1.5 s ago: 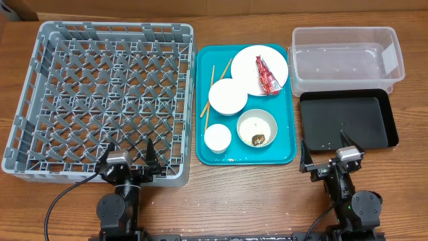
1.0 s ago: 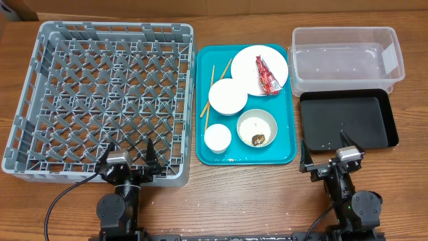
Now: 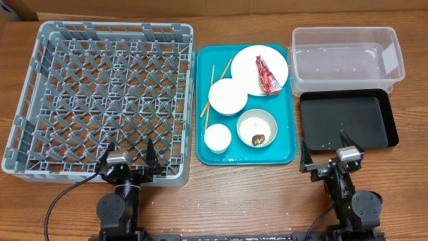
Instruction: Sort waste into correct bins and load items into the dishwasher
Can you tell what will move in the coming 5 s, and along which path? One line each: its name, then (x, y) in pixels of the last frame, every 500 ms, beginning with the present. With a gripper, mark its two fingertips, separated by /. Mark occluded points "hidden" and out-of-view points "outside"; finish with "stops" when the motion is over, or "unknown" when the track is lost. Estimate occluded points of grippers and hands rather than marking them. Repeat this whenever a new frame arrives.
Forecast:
robot's left gripper: (114, 144)/(149, 140) (114, 144)/(149, 140) (114, 144)/(149, 140) (114, 143)/(149, 140) (120, 142)/(155, 141) (111, 138)/(150, 138) (104, 136)/(145, 137) (100, 136)/(143, 137) (107, 123)/(149, 127) (103, 96)/(146, 99) (108, 87)/(149, 90)
robot's right gripper: (303, 140)/(340, 132) (303, 140)/(340, 132) (303, 140)/(340, 132) (303, 140)/(340, 132) (302, 140)/(338, 132) (308, 138)/(346, 130) (314, 137)/(355, 128) (316, 138)/(358, 129) (317, 138)/(359, 128) (312, 114)/(354, 102) (283, 67)/(316, 59)

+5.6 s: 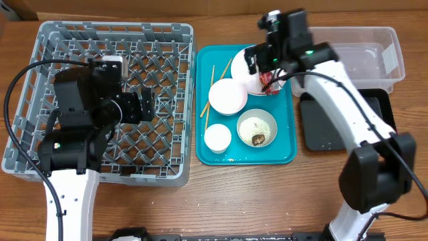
red foil wrapper: (268, 77) (268, 77) (268, 77) (276, 70) (322, 39) (314, 66) stops
white paper napkin: (262, 70) (262, 70) (262, 70) (261, 68) hidden (319, 63) stops
robot's right gripper: (247, 57)/(277, 48) (247, 67)/(273, 60) (252, 72)/(272, 68) (263, 69)/(263, 69) (342, 15)/(342, 15) (317, 42)/(344, 57) (305, 54)/(332, 65) (243, 102)/(264, 106) (237, 118)/(249, 120) (237, 123)/(244, 123) (243, 130)/(244, 130)

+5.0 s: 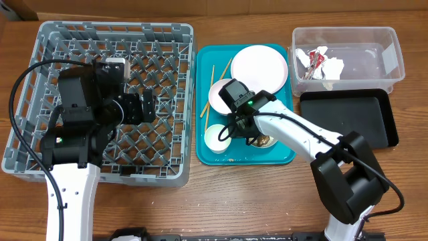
grey bowl: (260, 129) (277, 118) (311, 106) (323, 112) (321, 112) (330, 112) (344, 107) (339, 112) (344, 106) (301, 98) (274, 122)
white rice: (259, 132) (276, 122) (314, 110) (325, 119) (328, 131) (328, 132) (332, 131) stops
brown food scrap: (263, 140) (276, 127) (316, 118) (328, 126) (328, 129) (330, 135) (329, 135) (329, 135) (329, 135) (329, 135) hidden
robot's right gripper: (243, 130)/(244, 130) (258, 112)/(258, 112) (301, 99)/(301, 99) (321, 105)/(321, 105) (322, 106)/(322, 106) (333, 105)/(333, 106) (351, 102)/(350, 102) (348, 105)/(348, 105) (352, 98)/(352, 98) (290, 95)/(290, 95) (256, 117)/(256, 117)

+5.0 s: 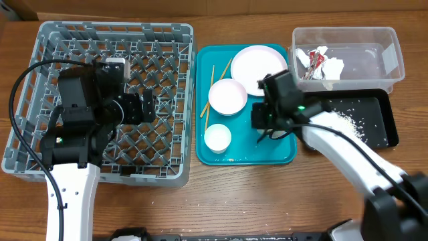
white cup: (217, 138) (217, 138) (217, 138) (216, 135) (212, 121) (208, 106) (204, 96) (198, 101) (197, 102) (212, 100) (227, 131)
robot's left gripper: (118, 93)/(155, 94) (118, 93)/(155, 94) (144, 102)/(175, 104) (196, 127)/(217, 126) (205, 135)/(214, 134) (205, 118)/(205, 118) (197, 98)/(197, 98) (197, 95)/(197, 95) (182, 109)/(182, 109) (198, 96)/(198, 96) (216, 131)/(216, 131)
robot's right gripper: (256, 117)/(256, 117) (247, 126)/(263, 127) (241, 95)/(268, 97) (263, 93)/(291, 99) (264, 95)/(291, 102) (249, 91)/(272, 97) (227, 90)/(234, 89) (229, 90)/(235, 89) (232, 87)/(241, 87) (230, 88)/(240, 88) (258, 82)/(271, 88)

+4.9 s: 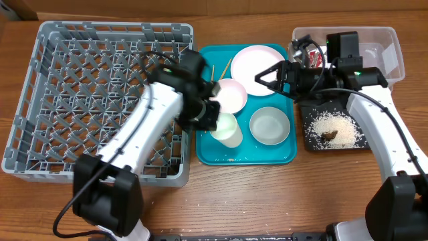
white cup: (227, 130) (228, 136) (227, 137) (233, 128) (232, 89) (218, 86) (213, 87) (188, 82) (154, 123) (163, 150) (163, 149)
robot's left gripper: (215, 128)/(215, 128) (211, 133)/(221, 135) (142, 89)/(168, 79) (139, 89)/(158, 82) (196, 90)/(208, 84) (207, 88)/(205, 83) (214, 91)/(213, 89) (181, 88)/(188, 82) (142, 125)/(161, 122) (153, 153)/(171, 150) (145, 155)/(179, 149)
robot's right gripper: (257, 80)/(269, 86) (260, 85)/(274, 90) (237, 114)/(258, 115) (244, 133)/(244, 133) (241, 80)/(241, 80) (228, 87)/(228, 87) (220, 88)/(220, 88) (250, 84)/(265, 96) (273, 100)/(299, 113) stops

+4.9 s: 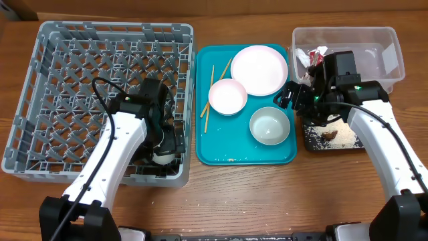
pale pink bowl: (227, 96) (227, 96) (227, 96) (228, 97) (229, 95) (213, 72) (139, 16) (143, 30) (153, 37) (157, 37) (155, 44)
robot's left gripper: (146, 156)/(180, 151) (165, 80)/(197, 78) (219, 62)/(243, 73) (215, 79)/(226, 85) (217, 89)/(220, 90) (205, 56)/(205, 56) (126, 21)/(126, 21) (135, 37)/(135, 37) (152, 39)/(152, 39) (145, 34)/(145, 34) (147, 44)/(147, 44)
robot's right gripper: (275, 101)/(301, 113) (294, 91)/(324, 101) (298, 100)/(330, 111) (298, 100)/(330, 112) (300, 100)/(331, 111) (299, 97)/(332, 108) stops

